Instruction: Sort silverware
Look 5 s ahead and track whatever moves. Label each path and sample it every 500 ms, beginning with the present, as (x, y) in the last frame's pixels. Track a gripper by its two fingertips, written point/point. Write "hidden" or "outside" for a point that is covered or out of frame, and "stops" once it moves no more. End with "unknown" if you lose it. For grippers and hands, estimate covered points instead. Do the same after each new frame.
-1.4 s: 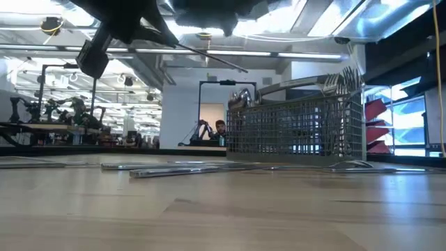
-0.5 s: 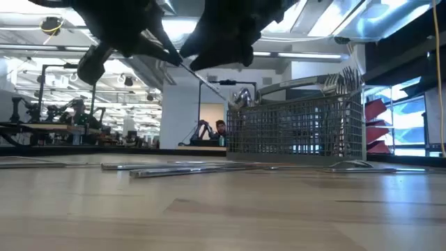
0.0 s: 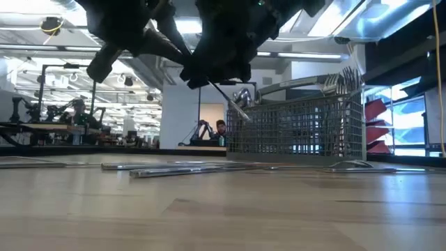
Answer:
silver spoon: (197, 71) (202, 71) (206, 71) (214, 73) (224, 71) (228, 54) (235, 52) (244, 75) (246, 104) (245, 108) (243, 112)
left gripper: (190, 66)/(193, 61) (187, 70)/(195, 58) (184, 74)/(196, 55) (179, 69)/(197, 44) (170, 45)/(182, 16) (152, 35)/(153, 13) (125, 56)/(122, 53) (119, 70)/(117, 65) (116, 76)/(116, 71) (115, 80)/(115, 75) (115, 84)/(115, 79)
right gripper: (190, 88)/(181, 77) (189, 85)/(182, 76) (189, 82)/(183, 75) (195, 83)/(191, 78) (211, 80)/(207, 76) (216, 59)/(213, 55) (228, 49)/(224, 45) (241, 67)/(237, 64) (255, 70)/(241, 67) (262, 63)/(249, 58) (268, 55)/(257, 50)

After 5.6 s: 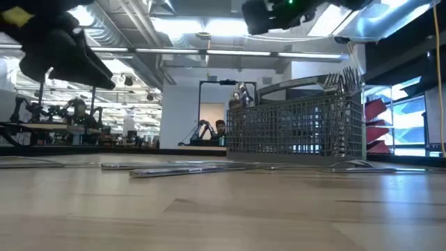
curved silver utensil: (21, 159) (21, 159) (21, 159) (26, 156) (67, 127) (169, 56) (226, 44) (236, 54) (243, 65) (241, 96) (239, 112)
left gripper: (114, 89)/(112, 75) (35, 123)/(52, 116) (7, 152)/(15, 148) (5, 159)/(11, 155) (50, 135)/(56, 131) (162, 62)/(166, 59) (219, 44)/(224, 43) (232, 53)/(237, 51) (241, 62)/(245, 60) (236, 89)/(243, 87) (229, 79)/(248, 75)
right gripper: (268, 29)/(254, 25) (254, 66)/(241, 62) (251, 67)/(240, 61) (245, 64)/(235, 56) (229, 57)/(225, 43) (267, 85)/(261, 81) (310, 117)/(299, 111) (315, 126)/(303, 118) (315, 122)/(303, 116) stops

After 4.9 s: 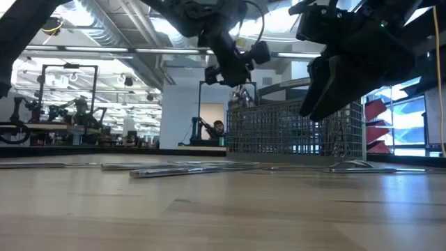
silver table knife: (77, 165) (77, 165) (77, 165) (77, 165) (77, 165) (77, 165) (76, 165) (75, 165) (75, 165) (82, 165) (88, 165)
left gripper: (230, 86)/(250, 82) (223, 51)/(242, 51) (175, 80)/(187, 65) (113, 127)/(123, 120) (48, 139)/(60, 132) (17, 156)/(26, 147) (6, 163)/(12, 154) (3, 162)/(7, 152) (2, 161)/(5, 149) (9, 158)/(19, 147) (16, 157)/(29, 146)
right gripper: (314, 121)/(301, 115) (317, 123)/(305, 117) (296, 105)/(287, 103) (271, 104)/(262, 102) (194, 98)/(189, 94) (134, 136)/(132, 132) (113, 154)/(112, 151) (114, 151)/(113, 147) (117, 150)/(115, 146) (127, 157)/(124, 154) (138, 163)/(133, 160)

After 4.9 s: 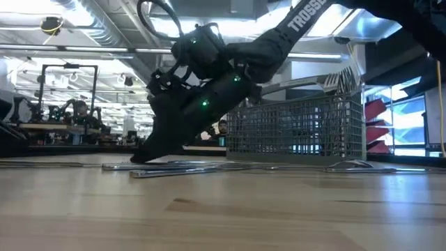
silver table knife: (88, 165) (88, 165) (91, 165) (93, 165) (93, 165) (93, 165) (95, 164) (97, 162) stops
left gripper: (15, 156)/(29, 144) (19, 161)/(28, 152) (21, 159)/(30, 150) (28, 155)/(42, 146) (47, 165)/(59, 158) (63, 166)/(68, 160) (66, 166)/(69, 160) (66, 160)/(69, 155) stops
right gripper: (135, 162)/(130, 160) (150, 163)/(145, 161) (161, 164)/(155, 161) (163, 165)/(158, 161) (163, 165)/(157, 161) (163, 165)/(157, 161) (163, 163)/(158, 160) (163, 109)/(159, 105) (163, 92)/(159, 87) (160, 126)/(157, 122) (152, 123)/(151, 109)

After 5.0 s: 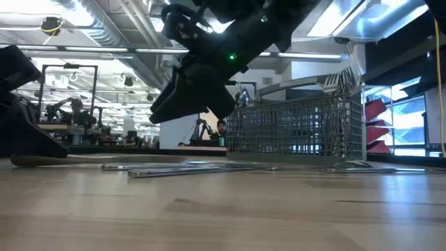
left gripper: (66, 157)/(69, 151) (65, 158)/(68, 152) (61, 162)/(66, 156) (61, 162)/(66, 156) (61, 162)/(66, 156) (63, 162)/(68, 155) (63, 161)/(68, 155) (70, 152)/(77, 146) (83, 159)/(88, 154) (80, 166)/(87, 159) (72, 165)/(80, 158)
right gripper: (152, 123)/(151, 109) (144, 143)/(144, 129) (148, 151)/(144, 138) (151, 147)/(147, 144) (152, 162)/(148, 159) stops

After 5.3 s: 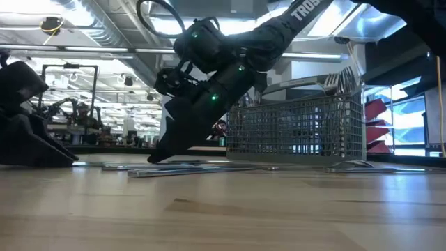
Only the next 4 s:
right gripper: (152, 163)/(147, 160) (146, 143)/(141, 139) (139, 115)/(136, 107) (132, 122)/(130, 108) (104, 141)/(105, 123) (91, 161)/(96, 143) (101, 162)/(106, 148) (111, 138)/(110, 131) (136, 114)/(132, 110)

